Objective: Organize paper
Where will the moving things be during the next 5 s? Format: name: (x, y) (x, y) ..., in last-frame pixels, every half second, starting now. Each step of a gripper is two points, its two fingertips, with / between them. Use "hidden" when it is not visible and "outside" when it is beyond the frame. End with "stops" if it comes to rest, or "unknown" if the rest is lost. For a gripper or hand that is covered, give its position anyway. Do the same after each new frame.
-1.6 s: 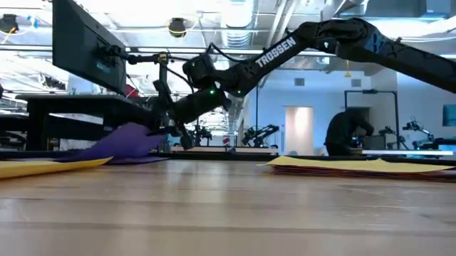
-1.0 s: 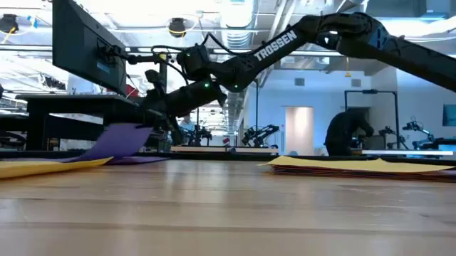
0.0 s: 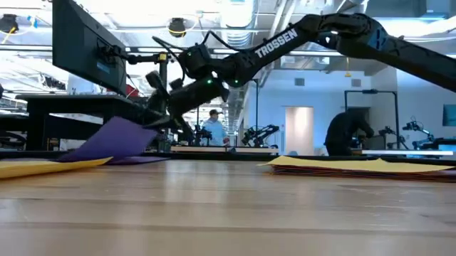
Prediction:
purple paper sheet: (110, 142) (99, 150) (88, 157) stops
right gripper: (141, 127)/(125, 115) (129, 133)/(116, 122) (116, 138)/(107, 129) (113, 146)/(105, 139) (112, 155)/(105, 149) (116, 160)/(112, 154) (107, 164)/(93, 163) (105, 165)/(95, 160) (108, 130)/(100, 126) (111, 95)/(105, 92) (207, 70)/(202, 68)

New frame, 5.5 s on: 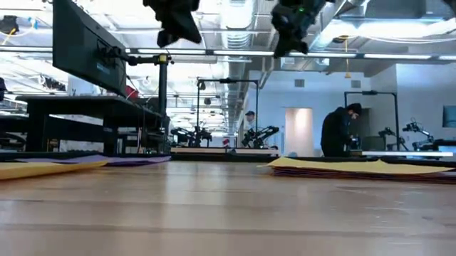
yellow paper sheet: (358, 165) (358, 165) (358, 165) (358, 165) (356, 165) (349, 164) (345, 164) (346, 165) (344, 163) (328, 151) (312, 139)
left gripper: (200, 42)/(160, 47) (232, 38)/(187, 50) (252, 80)/(209, 88) (269, 126)/(224, 127) (277, 154)/(230, 149) (277, 162)/(232, 154) (279, 167)/(235, 158) (282, 167)/(236, 159) (282, 167)/(236, 159) (280, 168)/(236, 159) (278, 168)/(237, 159)
right gripper: (279, 57)/(274, 57) (319, 90)/(315, 90) (347, 144)/(341, 142) (394, 155)/(377, 152) (410, 161)/(390, 160) (397, 164)/(376, 161) (388, 165)/(367, 160) (393, 165)/(372, 161) (403, 165)/(380, 164) (376, 153)/(357, 148) (349, 141)/(334, 132)

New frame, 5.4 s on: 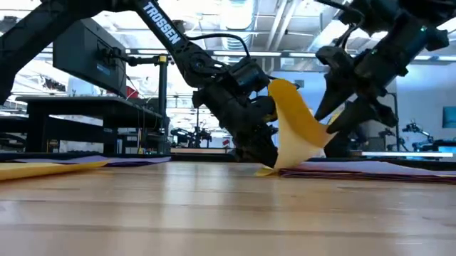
yellow paper sheet: (299, 130) (300, 121) (316, 127) (328, 133) (325, 124) (292, 110) (168, 68) (32, 50) (30, 88) (27, 119) (28, 124)
left gripper: (276, 169)/(237, 159) (279, 169)/(237, 159) (282, 170)/(237, 159) (281, 148)/(238, 142) (249, 97)/(211, 92) (170, 34)/(138, 30) outside outside outside outside outside
right gripper: (328, 132)/(316, 119) (327, 129)/(315, 106) (328, 130)/(313, 110) (329, 129)/(317, 123) (320, 111)/(316, 113) (286, 67)/(282, 68) (165, 33)/(162, 32) (14, 27)/(10, 25) (8, 62)/(4, 58) (1, 92)/(0, 85) (0, 107)/(0, 89)

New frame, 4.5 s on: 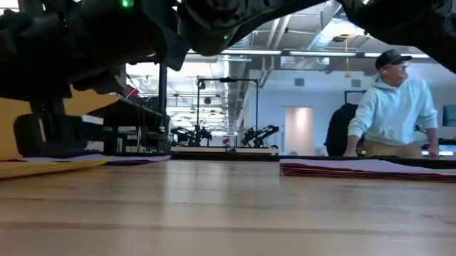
yellow paper sheet: (27, 119) (28, 124) (25, 117) (25, 128) (25, 138) (25, 148) (32, 146) (34, 162) (34, 166) stops
left gripper: outside outside outside outside outside outside outside outside (112, 24)/(88, 11) (145, 56)/(126, 46) (158, 74)/(134, 68)
right gripper: (1, 92)/(0, 85) (0, 107)/(0, 89) (0, 92)/(0, 82) (0, 100)/(0, 82) (0, 109)/(0, 84) (0, 129)/(0, 95) (7, 132)/(0, 101) (69, 69)/(47, 44) (248, 46)/(237, 39) (301, 112)/(292, 112) (292, 157)/(278, 148)

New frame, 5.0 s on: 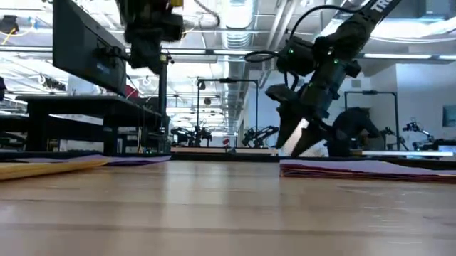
purple paper sheet: (366, 166) (356, 166) (336, 166) (328, 166) (326, 167) (315, 168) (312, 168) (312, 168) (311, 168) (288, 171) (271, 173)
stack of colored paper: (368, 171) (363, 172) (357, 173) stops
left gripper: (158, 74)/(134, 68) (161, 126)/(135, 114) (189, 121)/(152, 118) (239, 135)/(192, 131) (261, 159)/(213, 148) (241, 163)/(200, 151) (203, 163)/(185, 149) (226, 155)/(191, 141) (234, 163)/(190, 149) (213, 169)/(173, 153) (204, 152)/(166, 136)
right gripper: (292, 157)/(278, 148) (273, 164)/(257, 155) (307, 134)/(294, 129) (335, 144)/(325, 140) (348, 163)/(337, 158) (359, 167)/(351, 161) (367, 163)/(361, 159) (347, 158)/(336, 153) (345, 166)/(335, 157) (359, 168)/(352, 160) (330, 148)/(322, 142)

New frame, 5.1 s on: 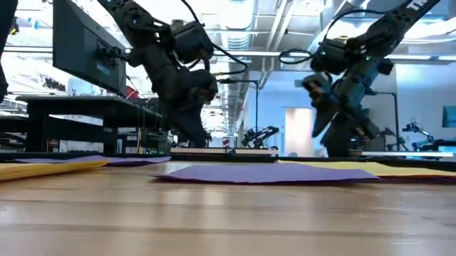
purple paper sheet: (269, 173) (278, 166) (289, 153) (291, 153) (270, 133) (229, 108) (162, 103) (104, 109) (103, 135) (107, 142) (107, 147)
left gripper: (203, 148)/(165, 132) (209, 163)/(169, 145) (211, 170)/(171, 151) (211, 170)/(171, 151) (189, 121)/(156, 111) (140, 51)/(110, 54) (113, 30)/(88, 36) (96, 24)/(76, 28) (93, 25)/(70, 27) (87, 28)/(64, 28) (85, 31)/(62, 30)
right gripper: (321, 143)/(313, 137) (307, 150)/(290, 145) (300, 131)/(279, 124) (292, 133)/(274, 130) (278, 106)/(271, 107) (251, 72)/(247, 71) (192, 70)/(189, 69) (139, 83)/(137, 81) (138, 120)/(136, 118) (146, 124)/(134, 115) (150, 133)/(132, 113)

